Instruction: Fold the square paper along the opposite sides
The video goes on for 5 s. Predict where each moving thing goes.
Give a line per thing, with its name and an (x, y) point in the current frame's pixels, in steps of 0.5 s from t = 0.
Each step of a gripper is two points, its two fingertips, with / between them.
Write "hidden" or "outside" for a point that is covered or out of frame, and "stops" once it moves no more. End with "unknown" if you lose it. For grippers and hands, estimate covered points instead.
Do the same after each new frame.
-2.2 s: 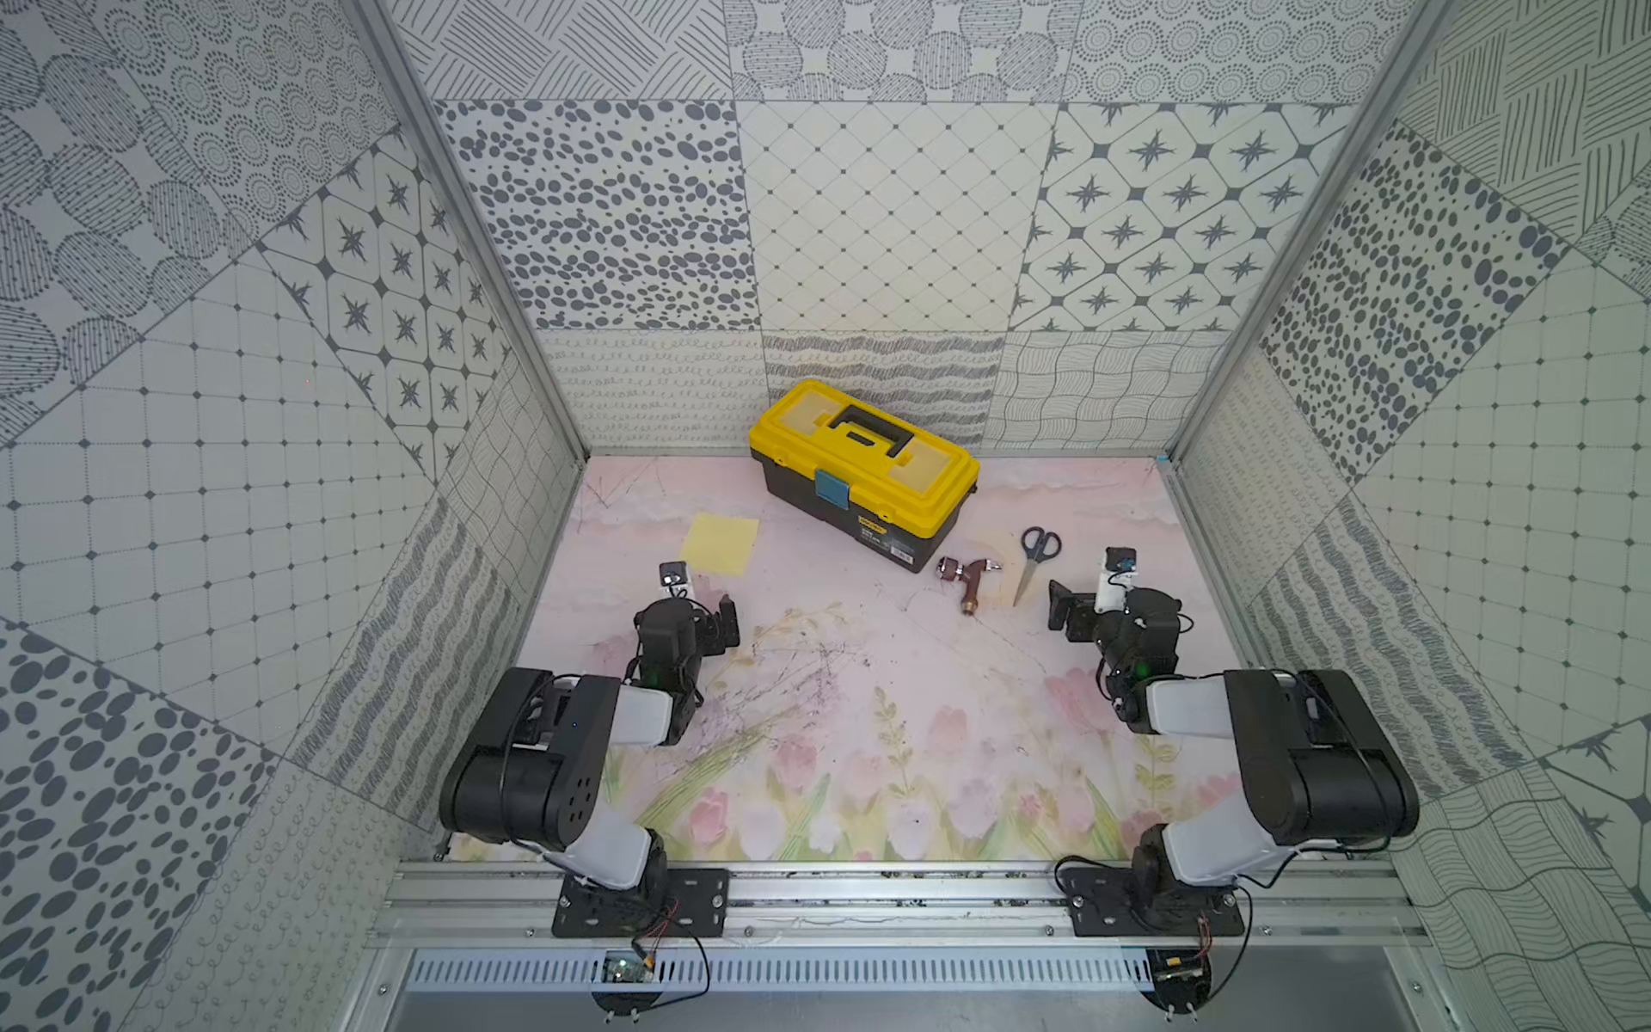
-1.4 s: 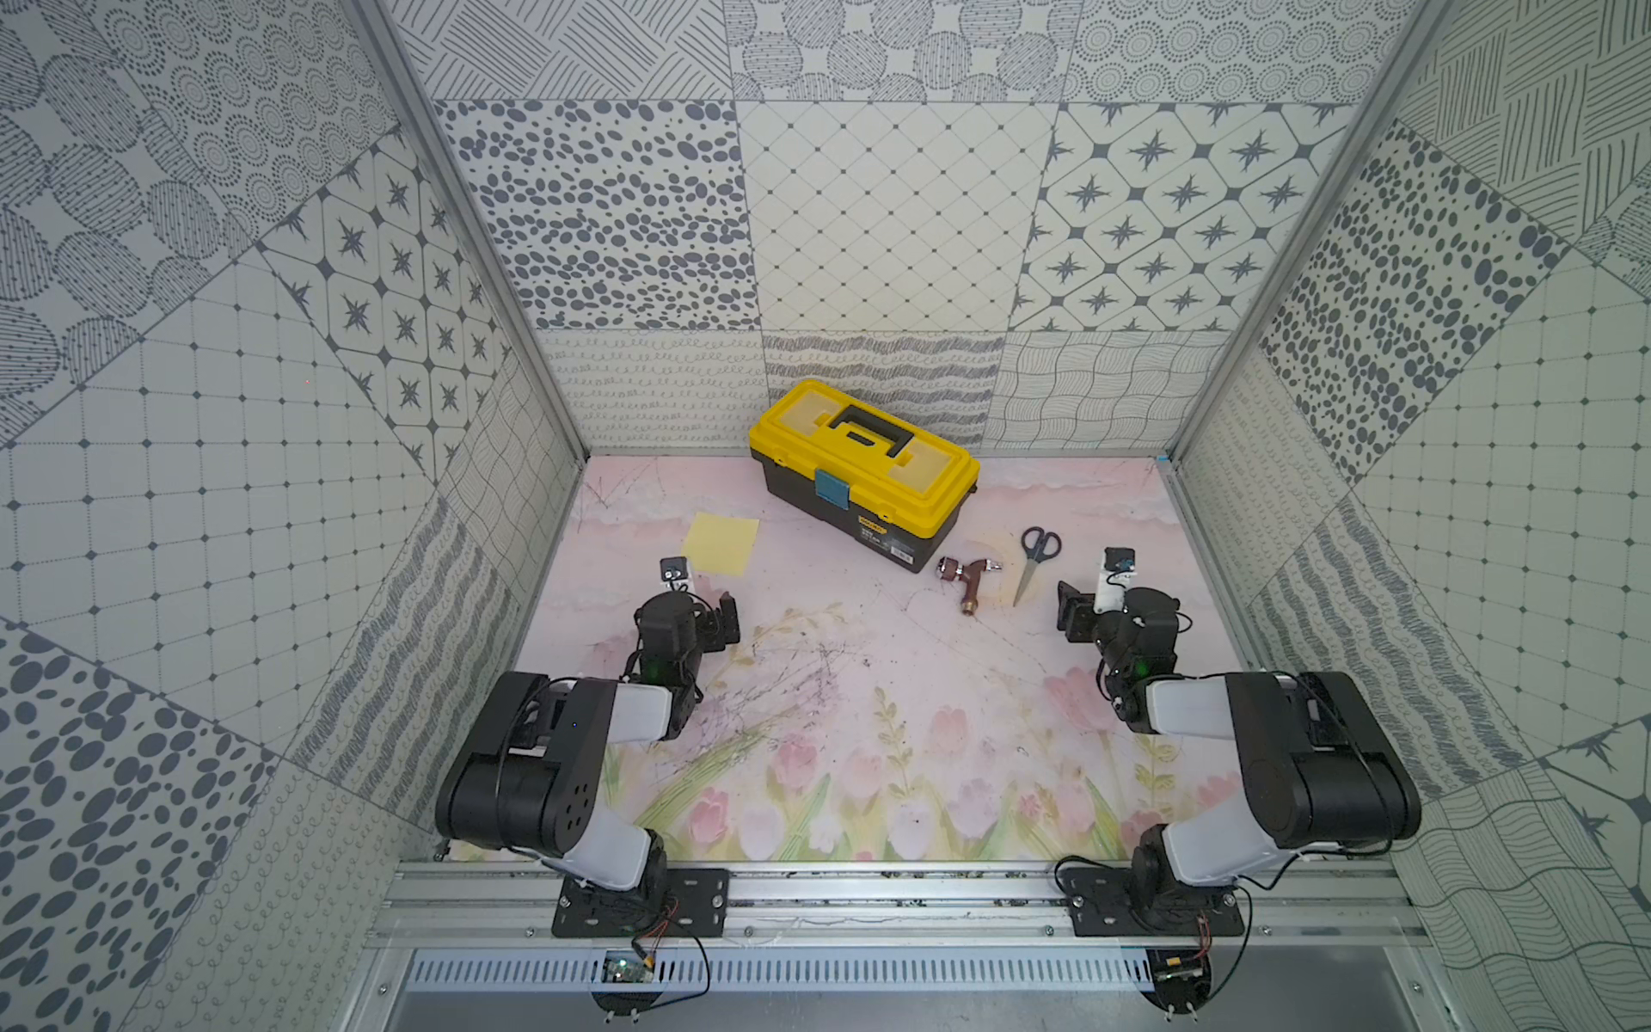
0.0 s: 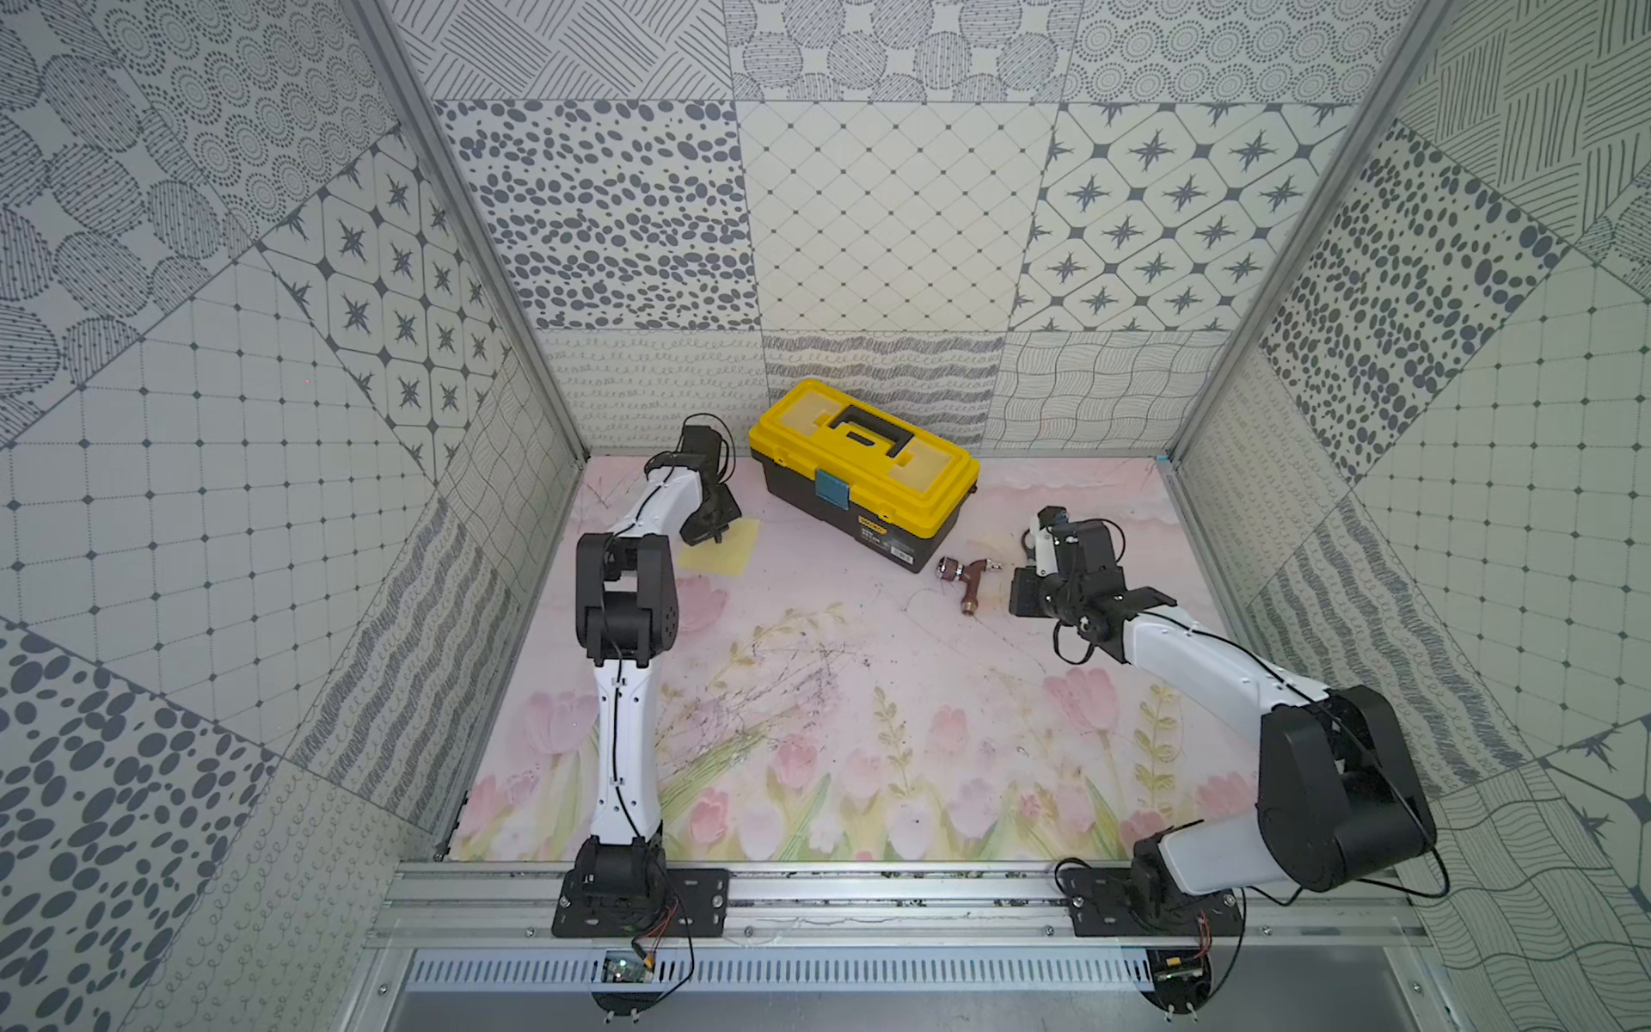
yellow square paper: (720, 544) (720, 544) (720, 544) (720, 544) (720, 544) (720, 544) (740, 577) (761, 617) (760, 649) stops
robot's left gripper: (721, 534)/(722, 533) (743, 585)/(744, 585) (746, 619)/(747, 619) (682, 538)/(683, 538) (678, 530)/(678, 530) (695, 516)/(696, 515) (719, 536)/(719, 536) (765, 581)/(765, 581) (775, 611)/(775, 610) (755, 590)/(756, 590) (750, 666)/(751, 666)
robot's right gripper: (1016, 582)/(1017, 582) (1023, 582)/(1025, 582) (971, 623)/(973, 624) (946, 622)/(947, 622) (931, 613)/(932, 613) (932, 614)/(934, 614) (939, 611)/(941, 611) (924, 629)/(926, 629) (851, 651)/(869, 654) (813, 658)/(832, 661) (796, 670)/(815, 672)

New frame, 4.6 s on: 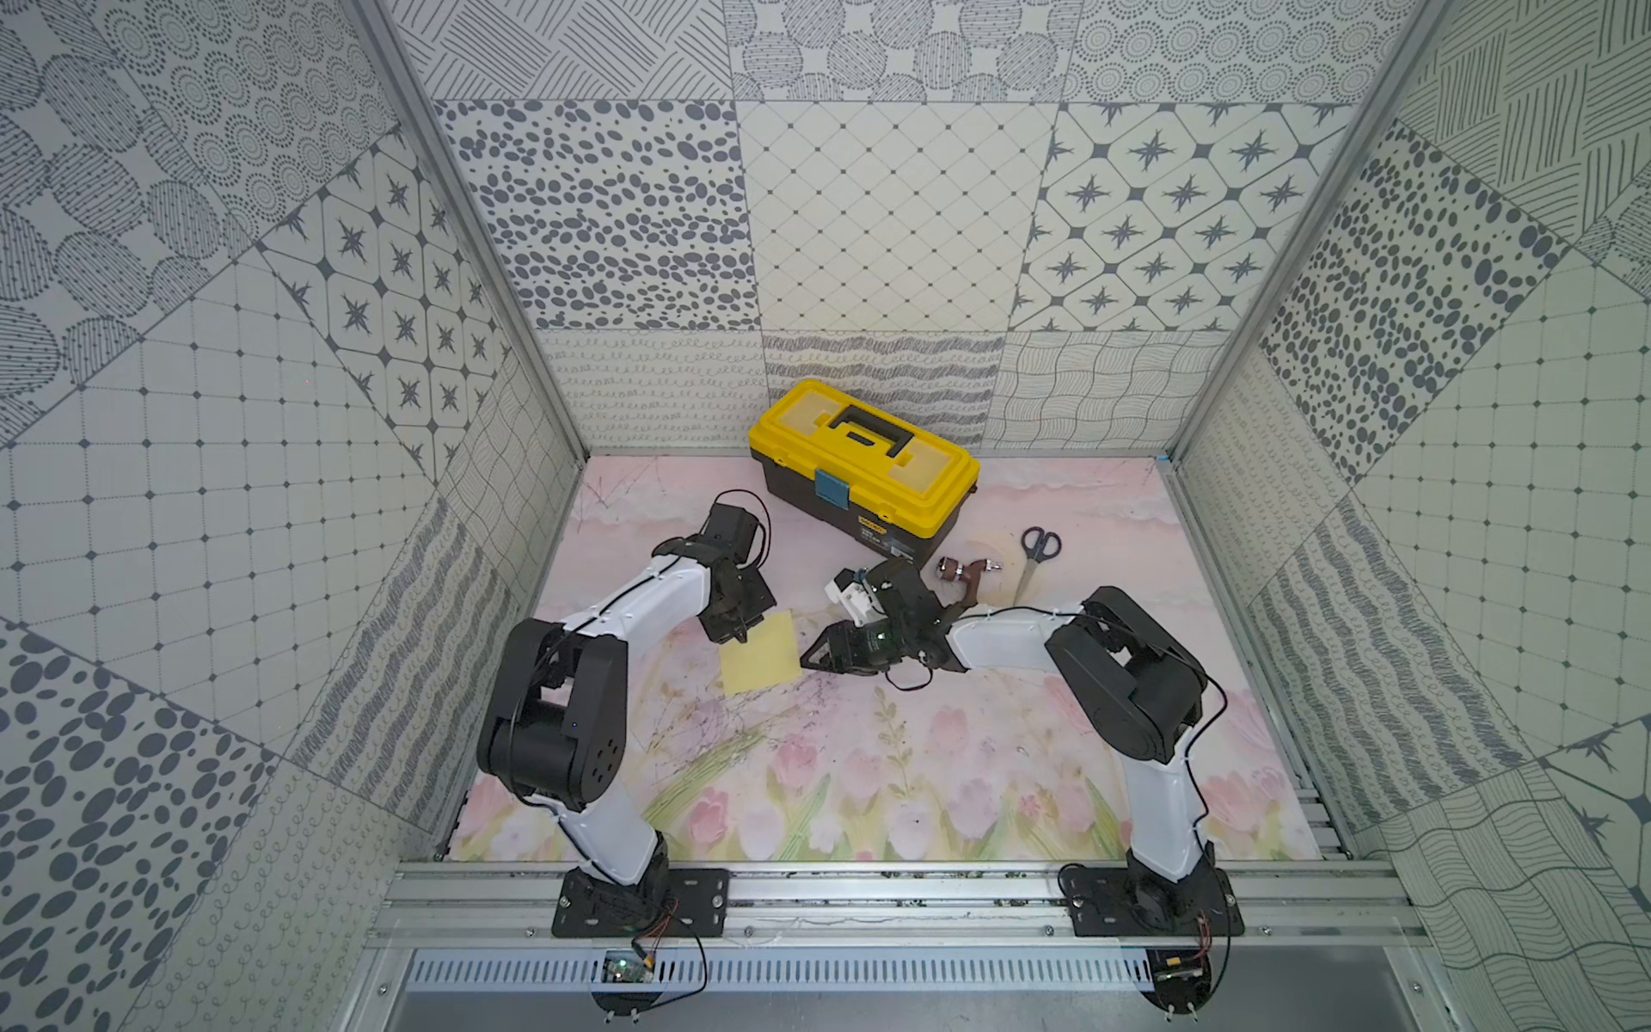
yellow square paper: (758, 653) (758, 653) (758, 653) (758, 653) (758, 653) (758, 653) (802, 609) (874, 535) (947, 462) (918, 480) (901, 489)
robot's left gripper: (754, 620)/(754, 619) (750, 669)/(751, 668) (750, 671)/(751, 670) (750, 671)/(751, 670) (750, 671)/(751, 671) (751, 671)/(751, 671) (751, 670)/(752, 670) (743, 561)/(797, 536) (776, 457)/(811, 456) (855, 453)/(854, 497) (859, 481)/(856, 522)
robot's right gripper: (802, 662)/(821, 664) (793, 668)/(811, 670) (780, 669)/(798, 670) (787, 670)/(806, 672) (786, 670)/(802, 671) (785, 670)/(795, 671) (783, 664)/(784, 664) (833, 634)/(835, 634) (960, 508)/(961, 506) (938, 521)/(939, 519) (939, 517)/(939, 516)

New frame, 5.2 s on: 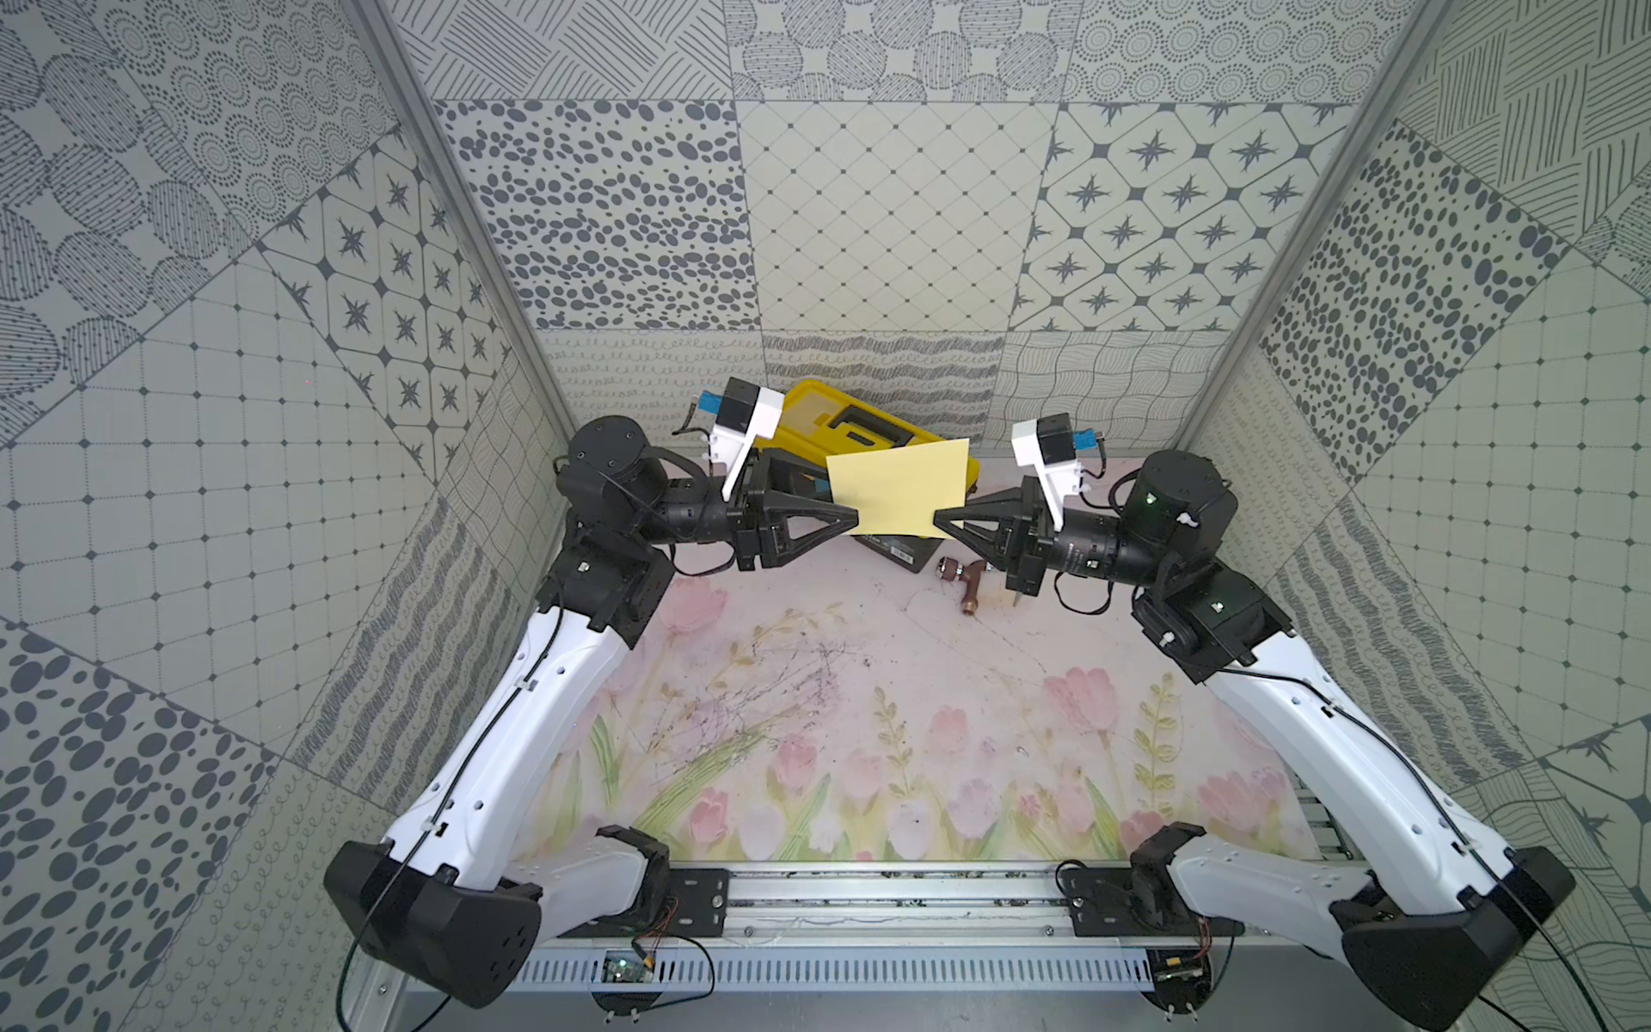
robot's left gripper: (857, 486)/(856, 515) (852, 475)/(854, 491) (850, 469)/(852, 481) (852, 473)/(852, 474) (857, 475)/(857, 476) (872, 478)/(872, 479) stops
robot's right gripper: (935, 516)/(936, 514) (931, 518)/(931, 516) (931, 518)/(931, 516) (930, 524)/(931, 515) (1011, 470)/(1043, 446) (973, 489)/(994, 464) (944, 523)/(957, 490) (942, 527)/(955, 492) (937, 533)/(950, 497) (931, 541)/(942, 504) (904, 548)/(914, 511)

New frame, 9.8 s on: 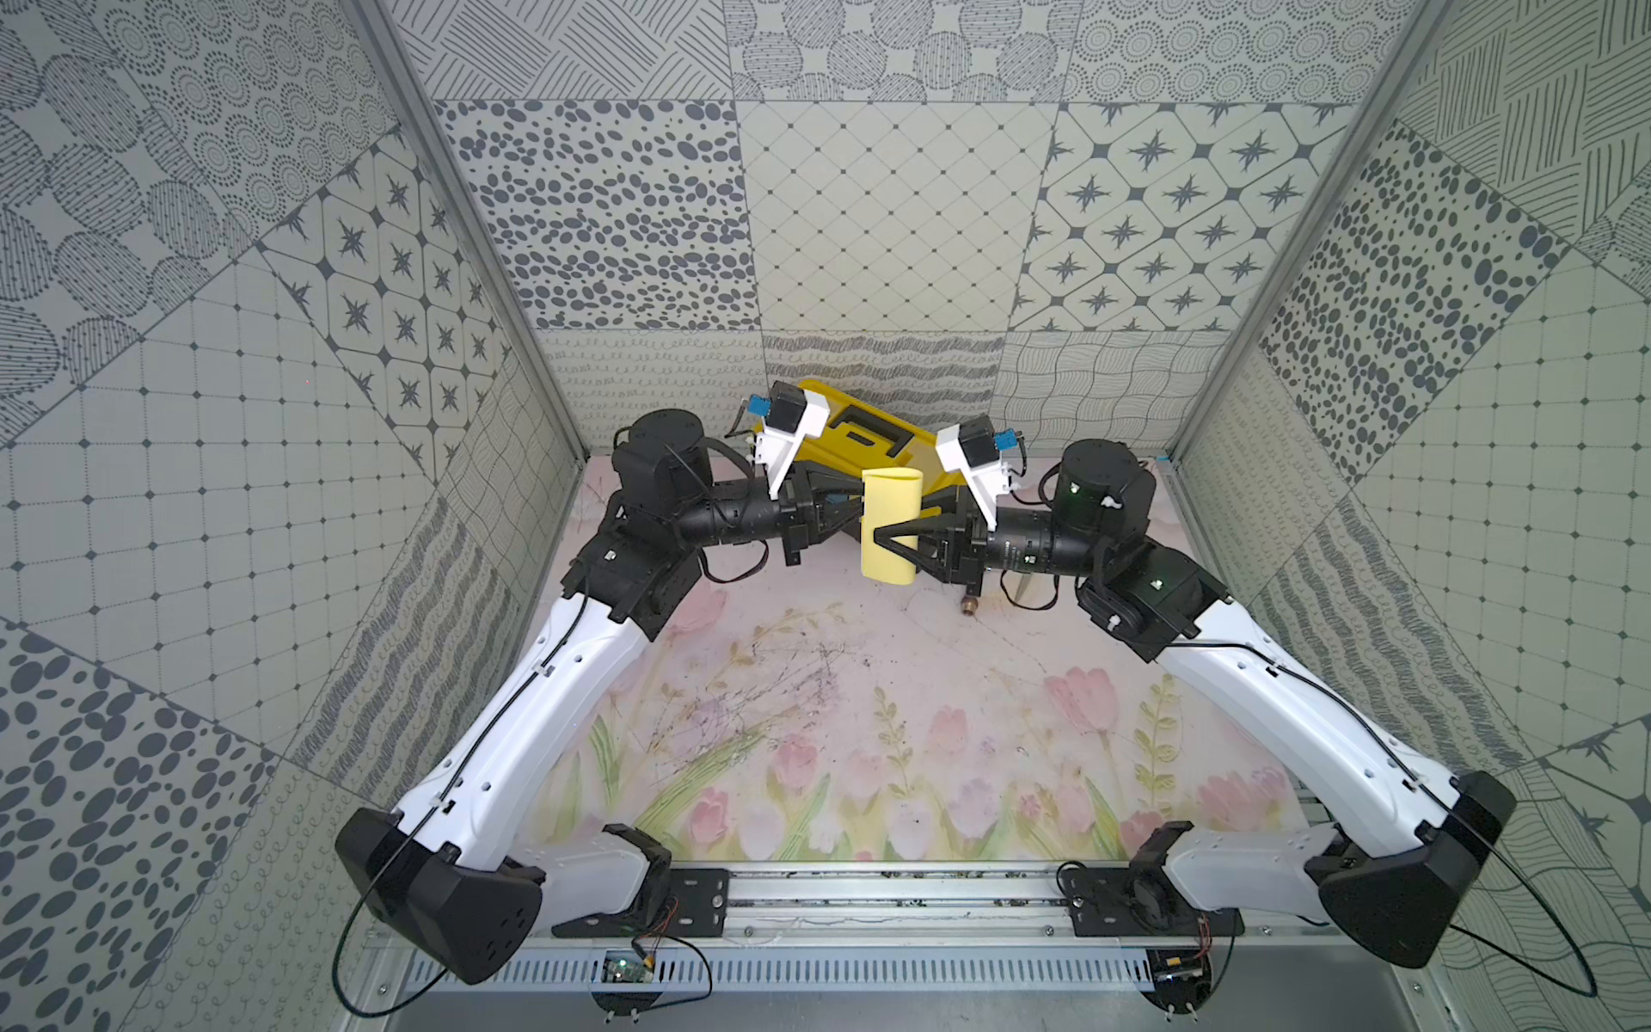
robot's left gripper: (886, 493)/(886, 493) (884, 492)/(884, 493) (884, 492)/(884, 493) (884, 493)/(884, 494) (884, 494)/(884, 494) (884, 494)/(884, 494) (882, 490)/(884, 495) (830, 446)/(865, 498) (824, 479)/(862, 544) (856, 491)/(879, 555) (869, 509)/(876, 535)

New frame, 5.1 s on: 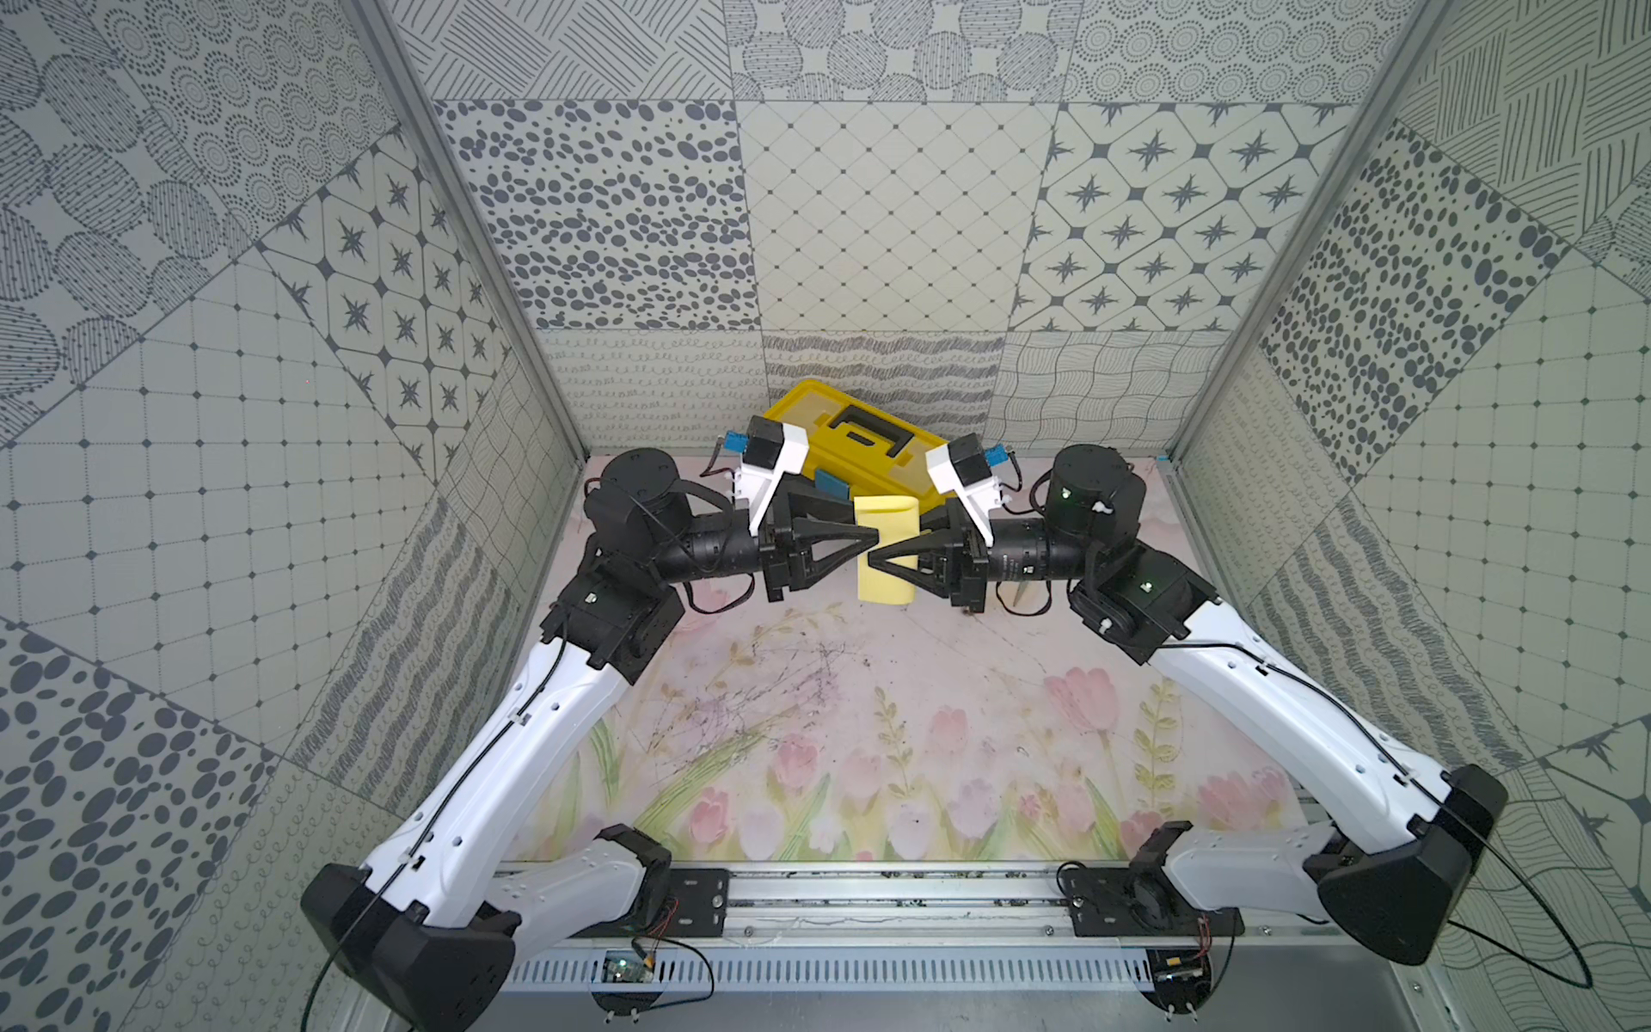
robot's right gripper: (868, 559)/(868, 549) (868, 559)/(868, 548) (868, 560)/(868, 547) (864, 563)/(864, 549) (861, 565)/(862, 551) (861, 566)/(861, 551) (860, 566)/(863, 541) (881, 539)/(887, 520) stops

